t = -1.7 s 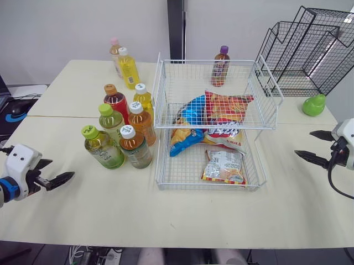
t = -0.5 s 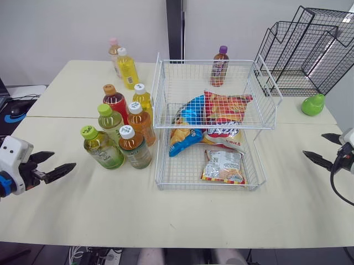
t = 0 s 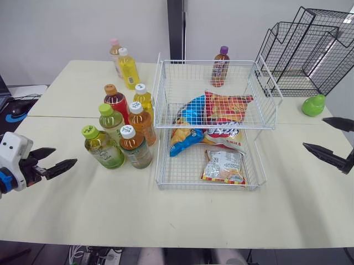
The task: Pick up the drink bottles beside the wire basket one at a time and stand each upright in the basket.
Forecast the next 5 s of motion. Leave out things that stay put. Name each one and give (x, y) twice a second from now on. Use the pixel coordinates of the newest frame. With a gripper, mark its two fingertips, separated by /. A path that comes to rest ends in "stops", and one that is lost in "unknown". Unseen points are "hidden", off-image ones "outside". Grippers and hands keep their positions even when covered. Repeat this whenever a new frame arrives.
green tea bottle with green cap: (104, 148) (106, 147) (107, 146) (107, 146) (104, 127) (100, 94) (95, 62) (134, 50) (203, 52) (245, 57) (239, 64)
left gripper: (56, 149)/(77, 160) (60, 147)/(82, 158) (77, 129)/(102, 137) (89, 117)/(112, 123) (89, 94)/(107, 98) (85, 55)/(101, 57) (82, 16)/(94, 16) (130, 2)/(141, 4) (213, 6)/(224, 12) (263, 11)/(276, 20) (259, 9)/(274, 19)
right gripper: (322, 119)/(303, 144) (260, 116)/(253, 151) (236, 119)/(235, 158) (240, 120)/(238, 158) (249, 113)/(244, 151) (262, 104)/(253, 140) (275, 95)/(261, 130) (286, 92)/(267, 124) (296, 92)/(271, 122) (303, 93)/(274, 121) (303, 94)/(274, 121)

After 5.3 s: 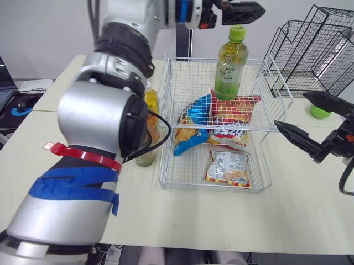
green tea bottle with green cap: (231, 66) (234, 67) (237, 67) (241, 67) (242, 66) (244, 65) (244, 66) (247, 67) stops
left gripper: (250, 0)/(265, 10) (252, 9)/(265, 18) (254, 17)/(264, 25) (256, 26)/(264, 33) (245, 15)/(257, 27) (234, 4)/(251, 22) (125, 34)/(144, 53) (74, 81)/(97, 93) (96, 96)/(118, 102) (106, 98)/(122, 102) (113, 99)/(125, 102)
right gripper: (303, 94)/(274, 121) (302, 93)/(274, 121) (301, 92)/(273, 120) (300, 91)/(272, 119) (300, 92)/(272, 121) (300, 93)/(272, 123) (271, 99)/(254, 136) (238, 109)/(229, 148) (234, 115)/(226, 155) (235, 114)/(227, 153) (236, 113)/(228, 152)

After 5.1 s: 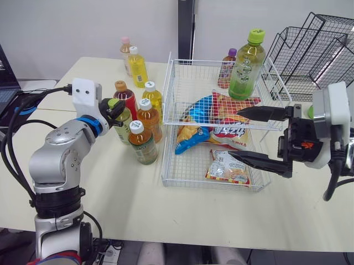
pale green plum tea bottle: (122, 122) (106, 83) (121, 44) (182, 4) (220, 39) (222, 58) (222, 61) (221, 62) stops
left gripper: (113, 99)/(125, 102) (94, 49)/(108, 54) (110, 13)/(124, 18) (177, 0)/(191, 0) (227, 6)/(238, 10) (232, 16)/(245, 29) (225, 17)/(244, 33) (171, 0)/(188, 6) (75, 52)/(100, 66) (91, 66)/(115, 75) (105, 77)/(128, 82)
right gripper: (236, 113)/(228, 152) (243, 109)/(231, 144) (256, 105)/(240, 138) (275, 101)/(257, 134) (283, 98)/(261, 130) (287, 98)/(264, 130) (288, 99)/(265, 131) (286, 97)/(263, 129) (269, 94)/(253, 126) (260, 104)/(244, 138) (252, 112)/(235, 147)

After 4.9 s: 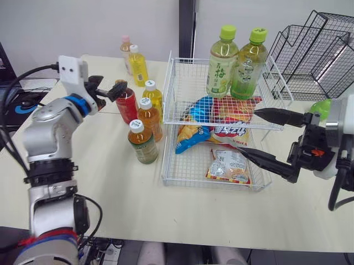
green tea bottle with green cap: (249, 66) (249, 66) (249, 66) (251, 66) (257, 66) (255, 65) (254, 65) (251, 65) (250, 66) stops
red bottle with orange cap: (126, 103) (126, 103) (125, 103) (120, 68) (143, 24) (175, 44) (196, 59) (196, 61) (195, 62) (197, 63) (198, 64)
left gripper: (103, 77)/(127, 82) (114, 78)/(132, 82) (119, 79)/(132, 82) (113, 47)/(125, 49) (138, 3)/(150, 5) (180, 12)/(191, 17) (208, 18)/(219, 26) (184, 13)/(199, 18) (139, 24)/(158, 26) (123, 83)/(145, 92) (119, 118)/(142, 129)
right gripper: (253, 112)/(236, 147) (249, 110)/(233, 145) (247, 109)/(231, 144) (252, 109)/(234, 143) (260, 107)/(241, 139) (270, 103)/(248, 135) (277, 101)/(253, 132) (280, 99)/(256, 130) (274, 98)/(254, 131) (253, 110)/(243, 146) (240, 117)/(235, 155)

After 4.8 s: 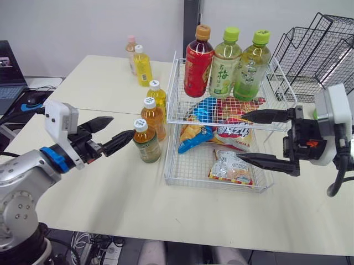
tea bottle with dark green label and white cap: (147, 142) (146, 142) (144, 142) (140, 138) (127, 88) (164, 44) (235, 68) (249, 84) (247, 84) stops
left gripper: (114, 118)/(137, 131) (126, 118)/(149, 127) (134, 119)/(155, 124) (134, 114)/(147, 119) (118, 58)/(132, 63) (162, 3)/(174, 7) (253, 20)/(263, 31) (267, 45)/(277, 59) (275, 48)/(288, 70) (243, 22)/(250, 48) (176, 51)/(188, 71)
right gripper: (241, 116)/(236, 155) (239, 117)/(233, 154) (240, 117)/(232, 154) (247, 116)/(239, 153) (265, 115)/(253, 149) (275, 115)/(260, 148) (283, 115)/(264, 146) (290, 113)/(268, 143) (291, 115)/(269, 145) (291, 111)/(269, 143) (272, 118)/(254, 153)

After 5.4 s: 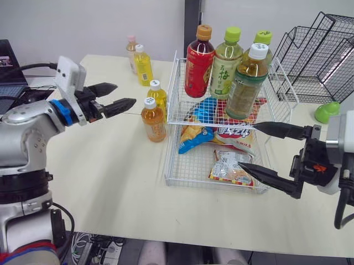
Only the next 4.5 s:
orange drink bottle with white cap: (153, 120) (153, 120) (152, 121) (150, 121) (131, 59) (166, 55) (215, 69) (219, 76) (217, 79) (217, 79)
left gripper: (118, 86)/(136, 100) (133, 93)/(156, 102) (142, 96)/(158, 101) (145, 97)/(157, 100) (127, 19)/(139, 20) (171, 10)/(182, 15) (232, 23)/(242, 35) (235, 32)/(246, 47) (225, 33)/(236, 50) (164, 22)/(177, 41)
right gripper: (252, 126)/(238, 163) (253, 124)/(238, 159) (254, 121)/(239, 156) (255, 119)/(240, 155) (259, 118)/(242, 151) (272, 114)/(253, 148) (289, 109)/(267, 145) (290, 111)/(268, 146) (291, 110)/(269, 146) (295, 104)/(270, 139)

